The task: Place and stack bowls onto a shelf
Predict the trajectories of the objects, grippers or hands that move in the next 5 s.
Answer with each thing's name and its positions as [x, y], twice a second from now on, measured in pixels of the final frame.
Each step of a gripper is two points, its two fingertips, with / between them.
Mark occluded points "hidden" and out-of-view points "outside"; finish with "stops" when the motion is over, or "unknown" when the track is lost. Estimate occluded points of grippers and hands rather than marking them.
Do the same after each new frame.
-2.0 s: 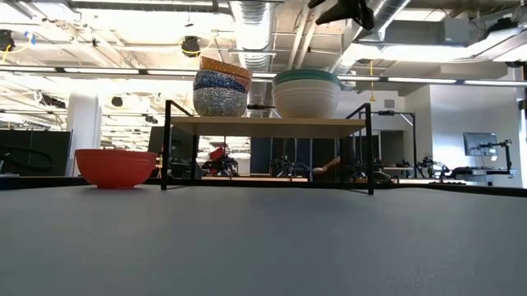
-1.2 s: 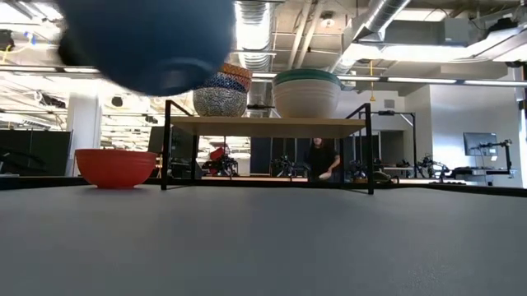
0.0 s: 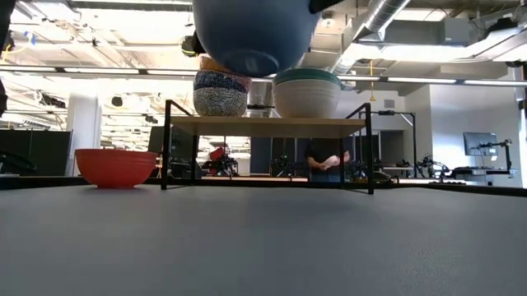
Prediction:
blue bowl: [256, 26] [277, 49] [283, 36] [290, 23] [301, 26] [316, 68] [320, 80] [321, 83] stops
nested white and teal bowls: [306, 94] [306, 94] [309, 94] [312, 95] [317, 96] stops
left gripper: [227, 48]/[233, 42] [171, 4]/[217, 3] [164, 16]/[197, 12] [157, 28]/[178, 21] [152, 38]/[163, 28] [151, 37]/[163, 28] [149, 46]/[161, 40] [135, 77]/[145, 73] [114, 118]/[121, 114] [93, 159]/[97, 156] [94, 128]/[98, 126]
right gripper: [311, 12]/[305, 6] [305, 44]/[301, 39] [306, 29]/[302, 25] [307, 14]/[303, 11] [310, 16]/[307, 13] [318, 55]/[316, 52] [322, 66]/[320, 62] [328, 57]/[326, 51] [335, 38]/[333, 29] [343, 19]/[339, 7] outside

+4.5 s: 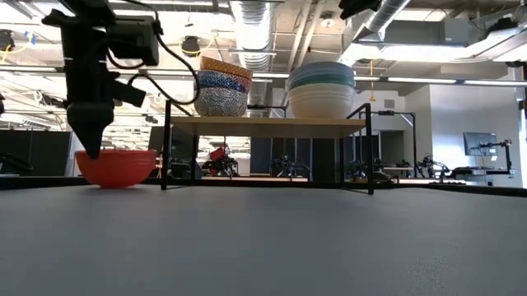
red bowl: [116, 168] [120, 168] [124, 168] [125, 169] [126, 169] [126, 169] [126, 169] [126, 169] [124, 158] [122, 140] [150, 125]
left gripper: [93, 159]/[97, 156] [94, 128]/[98, 126] [95, 98]/[100, 96] [111, 78]/[116, 76] [111, 106]/[116, 104] [86, 126]/[103, 124] [68, 133]/[97, 133] [70, 154]/[97, 152] [76, 155]/[93, 151] [79, 135]/[87, 132] [107, 120]/[113, 116]
right gripper: [343, 19]/[339, 7] outside outside outside [329, 8]/[325, 4] [326, 15]/[323, 11] [326, 23]/[323, 19] [328, 30]/[325, 27] [327, 29]/[324, 25] [323, 21]/[320, 17] [308, 35]/[301, 28]

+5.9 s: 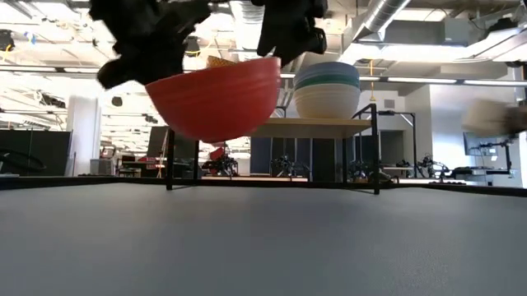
red bowl: [215, 99] [246, 58] [298, 28] [324, 50] [328, 72] [328, 80] stops
left gripper: [167, 95]/[175, 90] [199, 52]/[207, 45] [207, 36]/[221, 19] [211, 34]/[229, 15] [213, 35]/[231, 17] [209, 42]/[227, 24] [206, 19]/[223, 5] outside outside [227, 2]/[226, 0] [194, 10]/[192, 7]
right gripper: [278, 69]/[261, 56] [296, 47]/[287, 38] [325, 23]/[320, 16] [346, 44]/[341, 40] [349, 65]/[345, 61] [348, 62]/[337, 59] outside outside outside outside outside

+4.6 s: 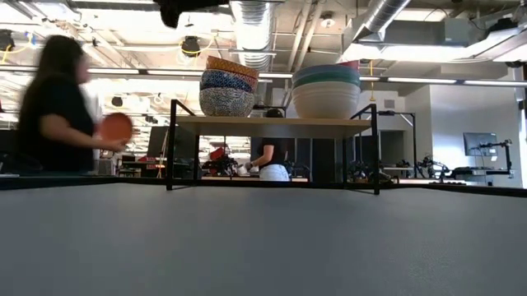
left gripper: [227, 2]/[226, 0] [185, 12]/[184, 8] [184, 29]/[183, 24] [175, 30]/[173, 26] [165, 32]/[163, 28] [177, 41]/[176, 37] [169, 34]/[168, 29] [141, 27]/[140, 22] [128, 48]/[126, 44] [125, 68]/[123, 64] [122, 67]/[120, 62]
right gripper: outside outside outside outside [476, 0]/[478, 0] [467, 11]/[469, 8] [462, 16]/[464, 12] [463, 13]/[465, 9] [465, 23]/[466, 19] [466, 41]/[468, 37] [466, 44]/[468, 40]

